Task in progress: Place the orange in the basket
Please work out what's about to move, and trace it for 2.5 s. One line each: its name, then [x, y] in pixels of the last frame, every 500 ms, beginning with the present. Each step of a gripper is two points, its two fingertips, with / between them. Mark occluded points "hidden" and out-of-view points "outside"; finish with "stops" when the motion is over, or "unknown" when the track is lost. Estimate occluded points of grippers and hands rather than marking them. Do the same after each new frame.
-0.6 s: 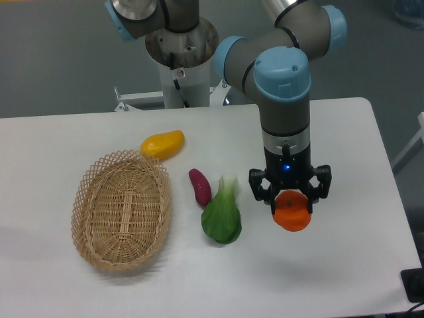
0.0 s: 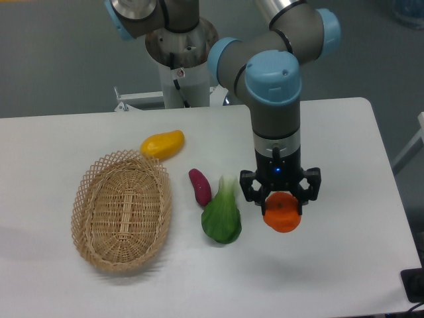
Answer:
orange: [282, 213] [217, 210] [162, 209] [122, 212] [119, 218] [119, 219]
gripper: [298, 211]/[268, 212] [250, 200]/[221, 200] [170, 209]/[142, 208] [133, 212]/[107, 209] [132, 210]/[95, 206] [137, 211]/[99, 207]

